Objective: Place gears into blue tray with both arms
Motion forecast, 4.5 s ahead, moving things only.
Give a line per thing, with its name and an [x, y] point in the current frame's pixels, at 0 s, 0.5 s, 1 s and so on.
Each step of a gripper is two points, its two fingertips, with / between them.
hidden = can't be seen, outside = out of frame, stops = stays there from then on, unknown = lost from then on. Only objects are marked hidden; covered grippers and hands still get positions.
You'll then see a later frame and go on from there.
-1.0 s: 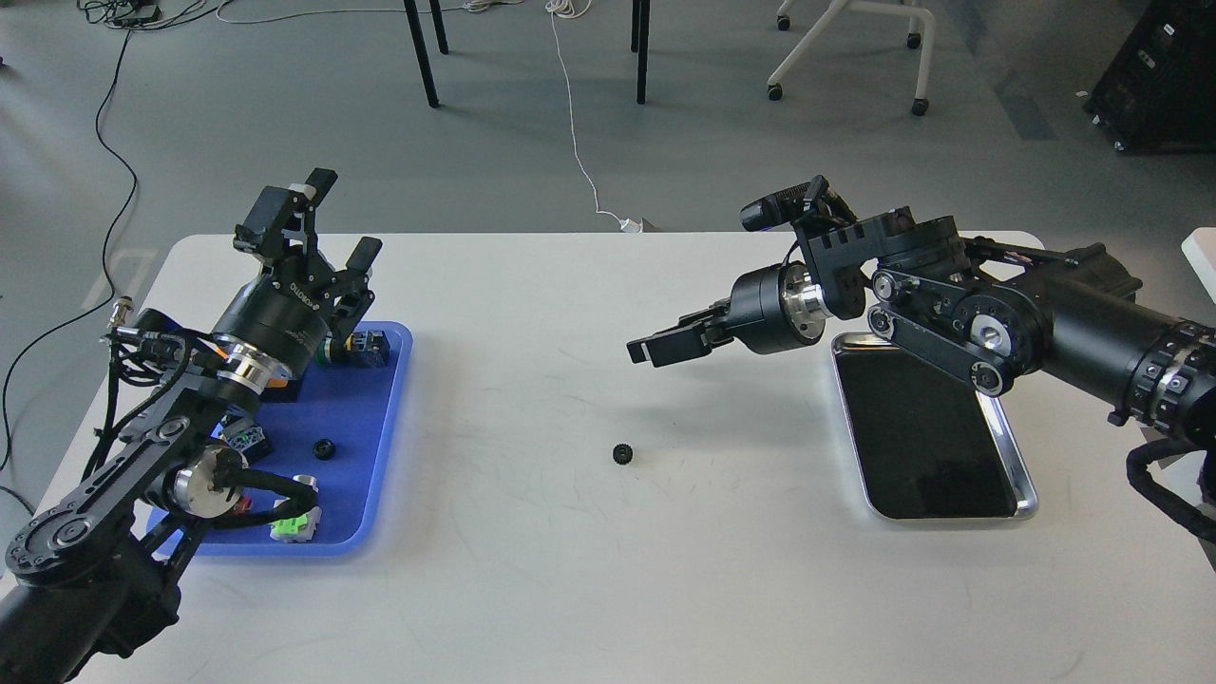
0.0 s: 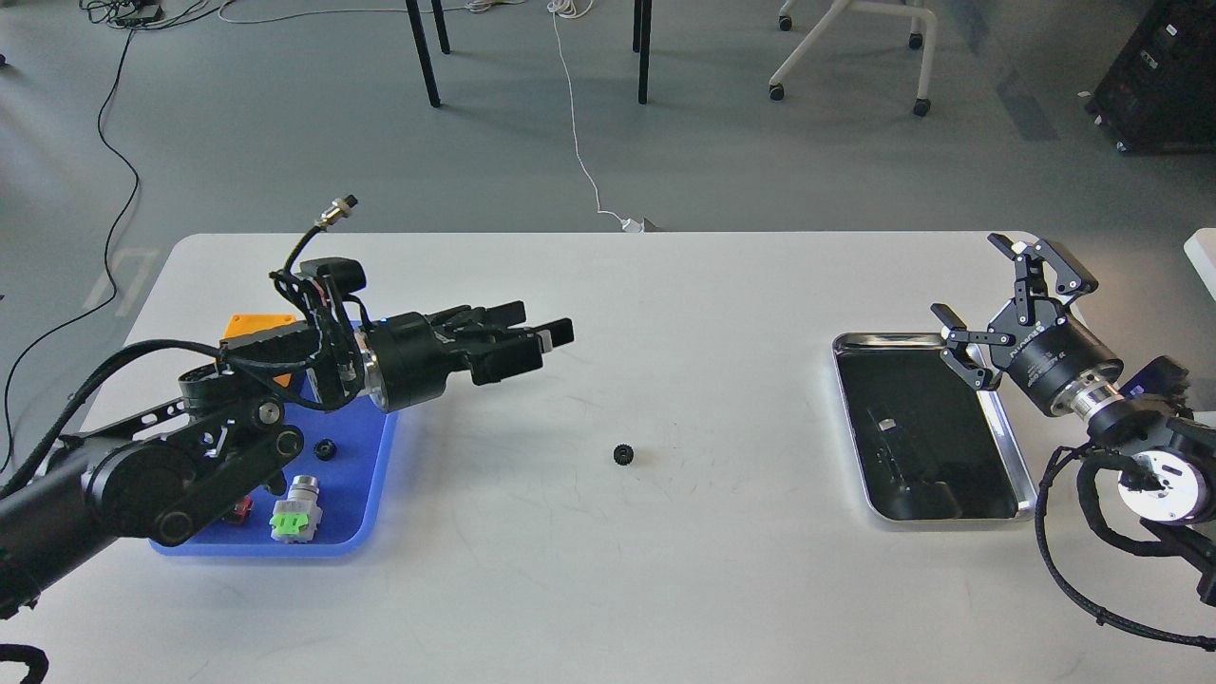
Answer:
small black gear: [623, 454] [623, 454] [623, 454] [623, 454] [590, 447] [487, 423] [383, 400] [346, 412] [341, 416] [337, 419]
robot's left gripper: [557, 306]/[518, 305] [609, 454]/[584, 397] [642, 486]/[620, 431] [635, 479]/[623, 450] [625, 462]/[623, 456] [557, 391]/[554, 384] [379, 388]/[374, 381] [335, 420]/[324, 404] [340, 426]/[310, 384] [462, 239]/[428, 259]
robot's right gripper: [987, 239]/[934, 303] [999, 265]/[945, 327] [1006, 264]/[952, 326] [1007, 263]/[953, 325] [1007, 263]/[952, 325] [1007, 261]/[952, 323] [1005, 261]/[950, 323] [1005, 260]/[950, 322] [1005, 260]/[950, 323] [992, 232]/[935, 296]

